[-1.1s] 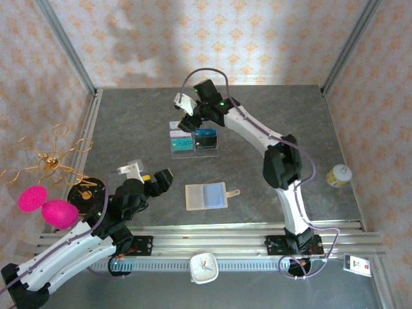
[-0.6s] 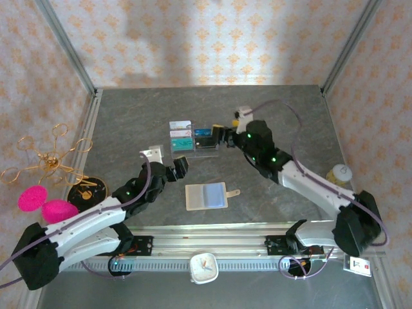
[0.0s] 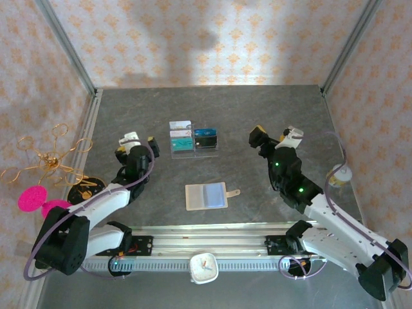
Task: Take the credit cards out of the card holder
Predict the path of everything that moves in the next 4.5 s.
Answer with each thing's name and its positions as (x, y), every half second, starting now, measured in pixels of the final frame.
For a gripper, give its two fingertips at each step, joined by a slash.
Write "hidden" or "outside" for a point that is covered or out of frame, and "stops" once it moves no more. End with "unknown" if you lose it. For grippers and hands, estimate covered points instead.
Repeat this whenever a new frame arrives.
robot's left gripper: (125, 146)/(148, 139) (112, 148)/(135, 141) (117, 139)/(139, 135) (112, 147)/(134, 140) stops
robot's right gripper: (259, 127)/(281, 136) (266, 128)/(288, 139) (278, 129)/(302, 141) (297, 139)/(319, 151) (284, 140)/(306, 149) (279, 139)/(301, 145) (281, 140)/(303, 147) (283, 142)/(305, 149) stops

